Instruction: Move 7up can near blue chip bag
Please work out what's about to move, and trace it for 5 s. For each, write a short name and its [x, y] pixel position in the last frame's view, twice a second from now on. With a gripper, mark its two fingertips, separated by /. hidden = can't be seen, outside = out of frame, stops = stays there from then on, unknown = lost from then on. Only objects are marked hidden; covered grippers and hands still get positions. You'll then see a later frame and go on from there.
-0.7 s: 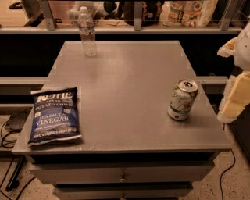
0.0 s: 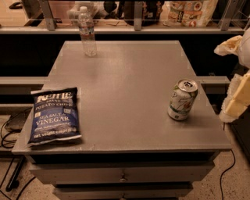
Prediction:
7up can: [182, 100] [182, 100] [182, 100] [182, 100] [181, 100] [180, 98] [179, 90] [179, 83] [164, 81] [140, 85] [119, 91]
white robot gripper with yellow fingers: [223, 118]/[215, 51] [212, 120]/[210, 54] [202, 122]/[204, 58] [191, 120]/[197, 64] [181, 112]/[185, 77] [174, 105]/[176, 82] [174, 97]/[175, 74] [173, 90]/[175, 66] [158, 89]/[159, 65] [134, 92]/[135, 68] [113, 99]/[114, 74]

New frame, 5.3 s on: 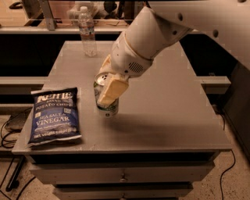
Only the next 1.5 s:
7up can: [106, 95] [98, 99] [94, 103] [91, 105]
white robot gripper with yellow fingers: [101, 103]/[102, 78] [93, 107]/[95, 82] [89, 114]/[87, 80] [87, 120]/[83, 77]

